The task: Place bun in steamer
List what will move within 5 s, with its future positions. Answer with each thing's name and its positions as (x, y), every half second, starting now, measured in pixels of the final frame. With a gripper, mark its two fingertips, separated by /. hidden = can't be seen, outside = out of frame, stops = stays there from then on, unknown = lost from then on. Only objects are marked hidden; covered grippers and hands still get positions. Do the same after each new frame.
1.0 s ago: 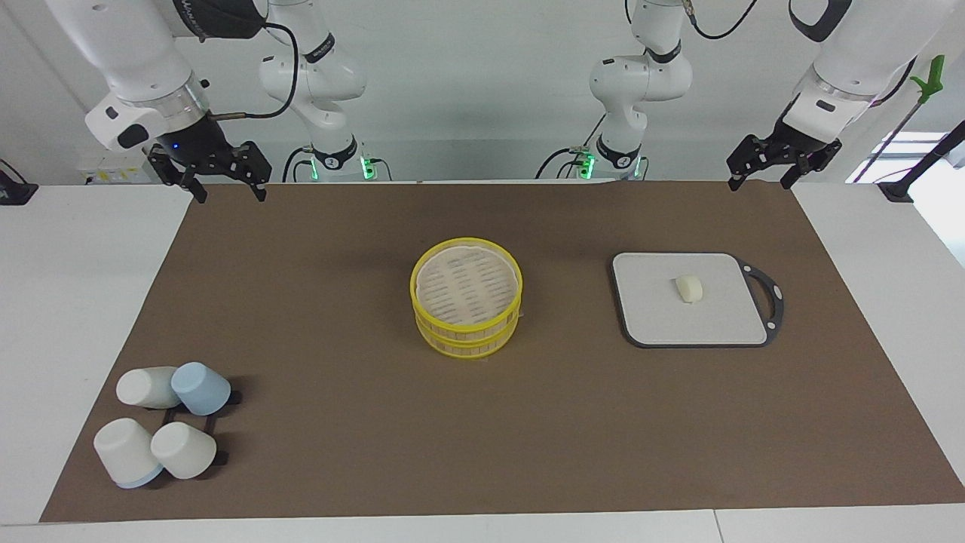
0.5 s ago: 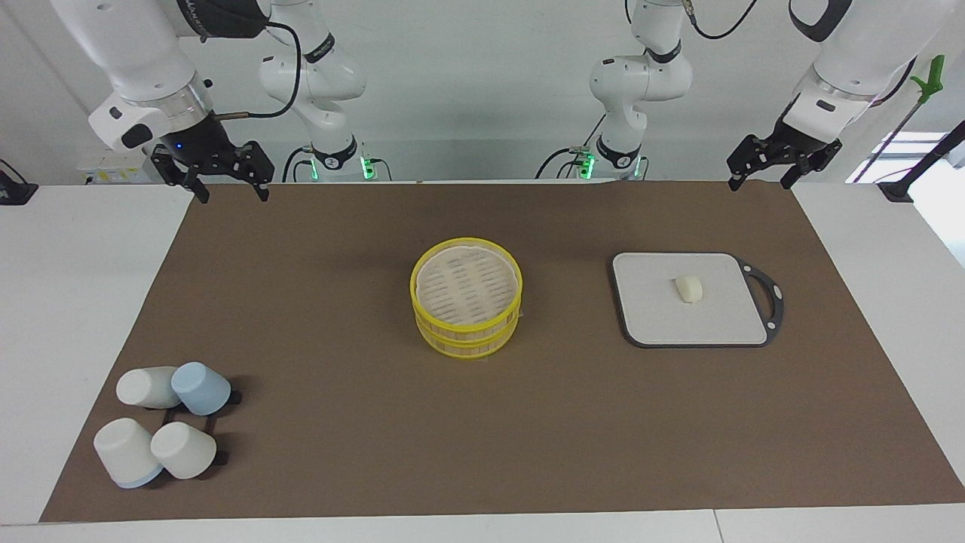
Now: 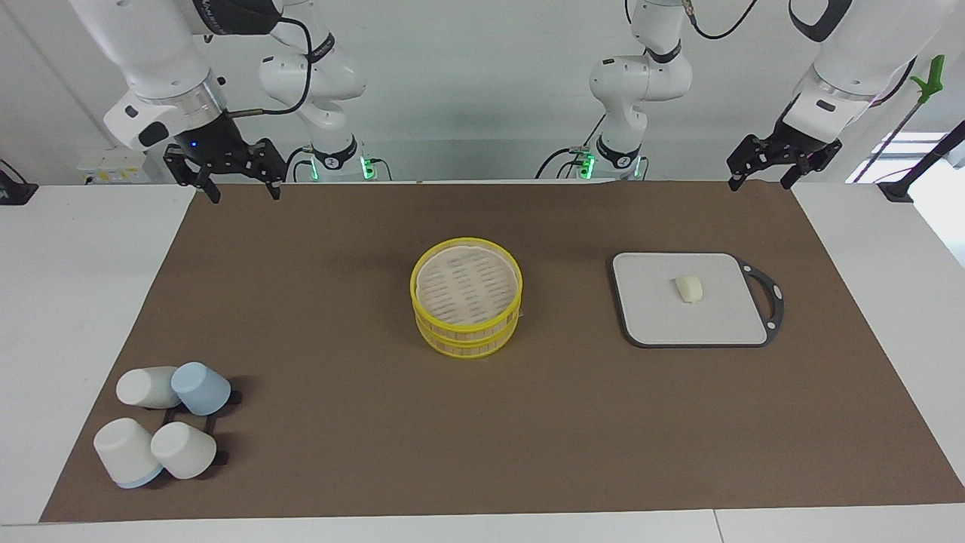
small white bun: (689, 288) (689, 288) (689, 288) (689, 288) (691, 290) (696, 289) (715, 269) (701, 240) (570, 273) (491, 300) (487, 302)
yellow-rimmed woven steamer lid: (466, 287) (466, 287) (466, 287) (466, 287) (466, 287) (466, 287) (458, 286) (411, 285) (324, 303) (299, 310) (308, 309)
robot's left gripper: (735, 187)/(784, 185) (734, 194)/(782, 192) (694, 249)/(736, 248) (675, 286)/(712, 284) (675, 289)/(703, 286) (684, 291)/(694, 290) (708, 267)/(719, 265) (696, 235)/(709, 233) (548, 275)/(560, 272) (480, 302)/(492, 301) (474, 303)/(496, 301)
robot's right gripper: (222, 199)/(278, 196) (389, 209)/(441, 203) (501, 256)/(545, 251) (506, 266)/(544, 260) (501, 275)/(533, 270) (507, 275)/(525, 273) (514, 276)/(518, 276) (466, 276)/(471, 276) (384, 286)/(389, 285) (363, 290)/(367, 288) (365, 289)/(370, 288)

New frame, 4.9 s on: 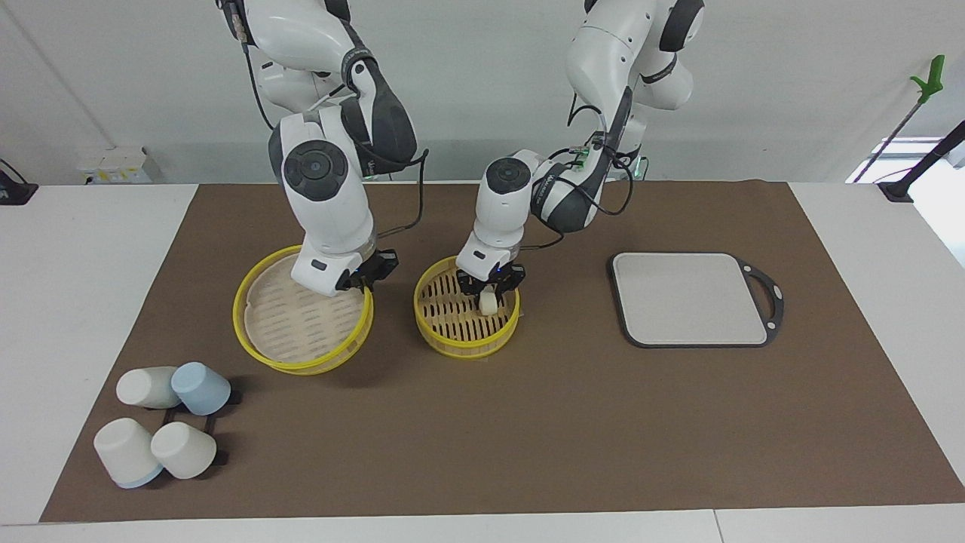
yellow-rimmed woven steamer lid: (303, 309) (342, 309) (457, 275) (466, 279) stops
robot's left gripper: (475, 303)/(495, 301) (516, 289)/(557, 279) (693, 258)/(735, 246) (726, 234)/(770, 226) (719, 222)/(765, 215) (726, 208)/(772, 201) stops
robot's right gripper: (364, 289)/(369, 288) (380, 290)/(385, 289) (515, 260)/(520, 259) (515, 269)/(519, 269) (515, 271)/(519, 270) (514, 277)/(518, 276) (515, 281)/(525, 278) (499, 278)/(532, 270) (400, 247)/(449, 243) (290, 194)/(343, 190) (261, 204)/(313, 199)

